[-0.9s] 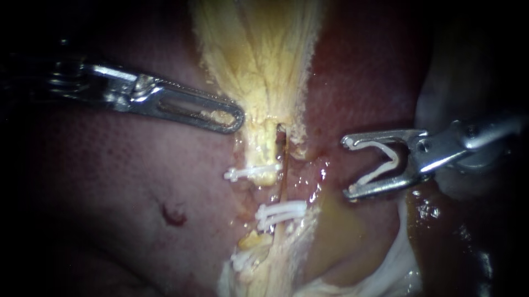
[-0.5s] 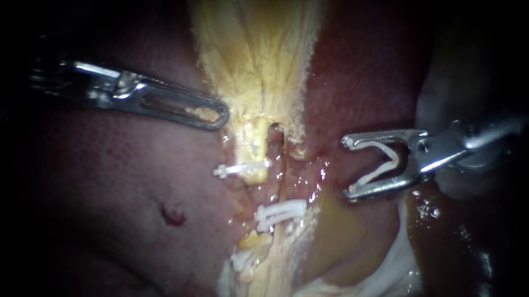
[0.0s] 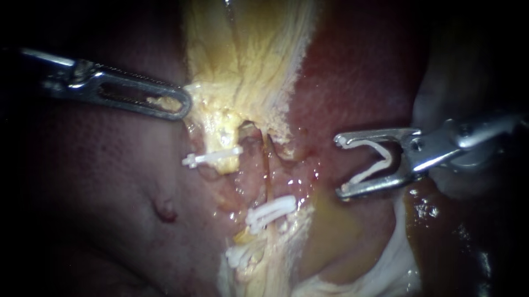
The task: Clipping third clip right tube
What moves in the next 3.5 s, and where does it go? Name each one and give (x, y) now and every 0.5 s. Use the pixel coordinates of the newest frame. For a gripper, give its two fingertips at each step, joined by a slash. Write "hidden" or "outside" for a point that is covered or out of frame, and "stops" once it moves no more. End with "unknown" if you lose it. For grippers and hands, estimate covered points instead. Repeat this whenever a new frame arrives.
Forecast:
white surgical clip: (368, 162) (326, 158) (299, 159) (280, 160) (275, 166) (277, 173) stops
right gripper: (336, 139)/(338, 194) (298, 136)/(294, 186) (272, 139)/(271, 183) (252, 142)/(253, 182) (245, 148)/(247, 189) (244, 156)/(248, 200) (244, 161)/(249, 197) (245, 170)/(247, 185)

